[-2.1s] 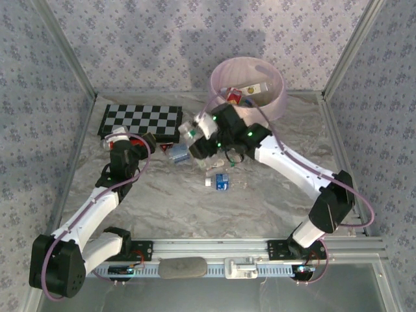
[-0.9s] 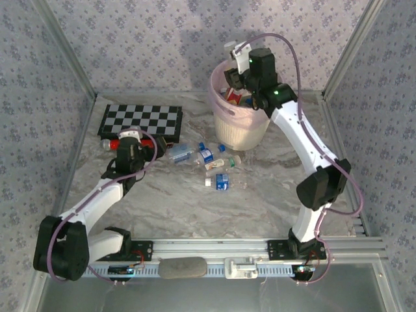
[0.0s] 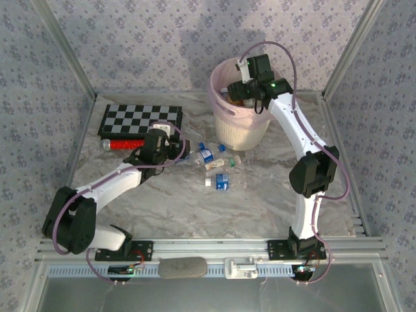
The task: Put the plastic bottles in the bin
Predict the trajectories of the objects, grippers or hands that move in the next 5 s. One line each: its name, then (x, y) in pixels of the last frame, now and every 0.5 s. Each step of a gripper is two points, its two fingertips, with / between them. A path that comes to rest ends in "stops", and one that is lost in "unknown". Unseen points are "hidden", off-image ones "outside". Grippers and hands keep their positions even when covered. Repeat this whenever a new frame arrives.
white bin with pink liner: (246, 103) (246, 103) (244, 103) (256, 110) (267, 116) (271, 118) (271, 116) stops
clear bottle with white and yellow label: (244, 98) (244, 99) (247, 93) (259, 100) (271, 106) (277, 109) (280, 108) stops
robot's left gripper: (164, 143)/(185, 143) (155, 142)/(177, 141) (138, 147)/(160, 140) (143, 149)/(163, 142) (143, 148)/(164, 141) (142, 146)/(163, 139) (142, 146)/(162, 139) (133, 145)/(153, 136) (129, 147)/(149, 137) stops
robot's right gripper: (234, 90)/(252, 84) (229, 82)/(253, 74) (209, 124)/(230, 110) (207, 151)/(226, 136) (221, 133)/(243, 121) (240, 111)/(264, 103) (240, 100)/(265, 91) (206, 139)/(225, 122) (207, 176)/(223, 160) (213, 189)/(227, 171) (219, 197)/(231, 182)

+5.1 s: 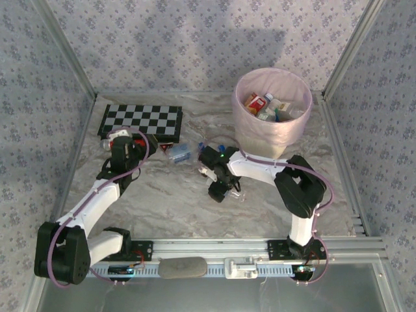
white-capped bottle with blue label: (226, 189) (223, 189) (223, 137) (233, 87) (284, 90) (283, 97) (278, 103) stops
robot's left gripper: (131, 149)/(150, 138) (131, 148)/(150, 138) (131, 149)/(150, 138) (135, 149)/(154, 140) (141, 151)/(160, 143) (149, 146)/(169, 140) (160, 144)/(181, 142) (196, 140)/(215, 147) (214, 155)/(229, 165) (216, 165)/(230, 174) (217, 169)/(227, 176)
robot's right gripper: (219, 197)/(230, 183) (217, 195)/(225, 185) (205, 135)/(215, 127) (229, 89)/(243, 82) (278, 86)/(292, 86) (272, 91)/(291, 94) (274, 85)/(299, 86) (256, 113)/(277, 109) (259, 115)/(281, 112) stops

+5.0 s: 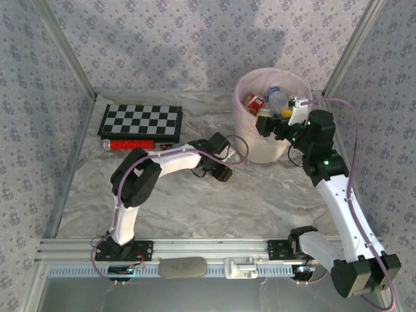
clear bottle with green neck and cream label: (222, 164) (220, 155) (209, 122) (236, 83) (260, 82) (260, 96) (258, 100) stops
robot's left gripper: (216, 169)/(227, 176) (211, 159)/(221, 165) (203, 125)/(215, 130) (226, 82)/(238, 88) (258, 81)/(268, 87) (256, 88)/(274, 99) (244, 85)/(263, 98) (183, 112)/(204, 118) (180, 148)/(198, 153) (198, 152)/(213, 158) (200, 156)/(213, 161)
robot's right gripper: (259, 115)/(282, 113) (263, 111)/(286, 109) (294, 107)/(320, 113) (305, 115)/(323, 127) (304, 111)/(320, 122) (303, 110)/(319, 122) (292, 109)/(310, 117) (252, 112)/(273, 112) (233, 113)/(255, 111) (236, 115)/(259, 112) (239, 115)/(263, 113)

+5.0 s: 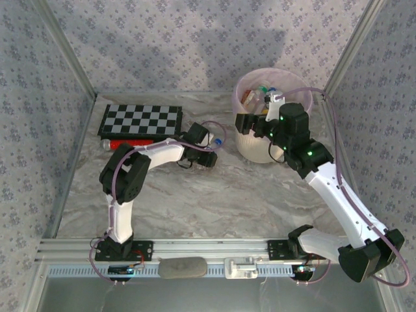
blue-capped bottle with dark blue label: (206, 152) (206, 146) (209, 102) (240, 90) (266, 85) (265, 101) (261, 101) stops
robot's left gripper: (200, 156)/(213, 161) (199, 152)/(209, 155) (202, 105)/(214, 109) (234, 76)/(246, 81) (256, 90)/(267, 96) (254, 89)/(270, 99) (217, 81)/(238, 91) (173, 112)/(193, 115) (168, 135)/(187, 137) (178, 144)/(195, 146) (179, 152)/(193, 155)
robot's right gripper: (239, 115)/(263, 113) (250, 117)/(275, 115) (253, 127)/(277, 121) (255, 136)/(279, 126) (257, 136)/(281, 127) (258, 134)/(282, 125) (247, 130)/(269, 122) (227, 127)/(248, 117) (216, 122)/(236, 111) (216, 122)/(237, 111) (219, 122)/(241, 110)

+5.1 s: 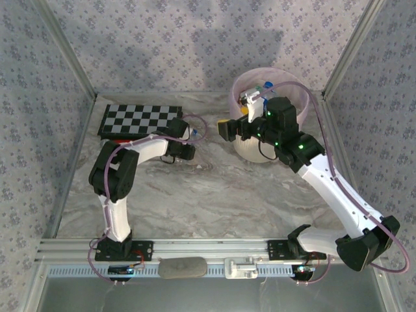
blue-capped bottle with pale blue label: (183, 145) (185, 127) (203, 126) (203, 123) (204, 120) (212, 114) (249, 99) (280, 92) (291, 97) (289, 103) (290, 106)
robot's left gripper: (181, 152)/(191, 154) (181, 134)/(190, 136) (199, 132)/(208, 137) (202, 126)/(211, 131) (205, 122)/(214, 127) (201, 119)/(220, 131) (173, 121)/(195, 126) (157, 133)/(178, 129) (158, 134)/(179, 130) (157, 136)/(178, 132) (146, 136)/(167, 129)
robot's right gripper: (219, 122)/(241, 111) (217, 119)/(238, 110) (209, 111)/(226, 106) (200, 113)/(213, 109) (197, 116)/(210, 111) (201, 113)/(210, 110) (238, 93)/(248, 91) (276, 85)/(289, 86) (288, 91)/(299, 94) (285, 81)/(305, 88) (302, 83)/(328, 90)

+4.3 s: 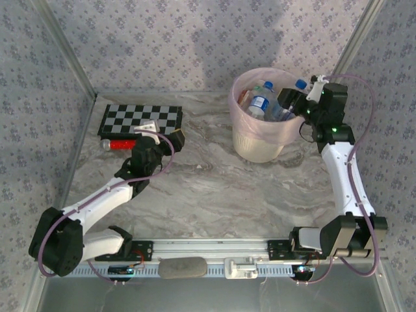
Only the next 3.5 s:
robot's left gripper: (158, 135)/(179, 131) (152, 136)/(173, 130) (143, 137)/(163, 129) (140, 138)/(160, 129) (116, 144)/(136, 132) (107, 150)/(130, 140) (103, 157)/(125, 149) (112, 154)/(134, 150)
robot's right gripper: (282, 92)/(297, 98) (296, 69)/(321, 75) (303, 93)/(327, 102) (306, 85)/(328, 95) (320, 97)/(345, 108) (314, 151)/(335, 166) (289, 151)/(311, 158) (285, 149)/(307, 152)

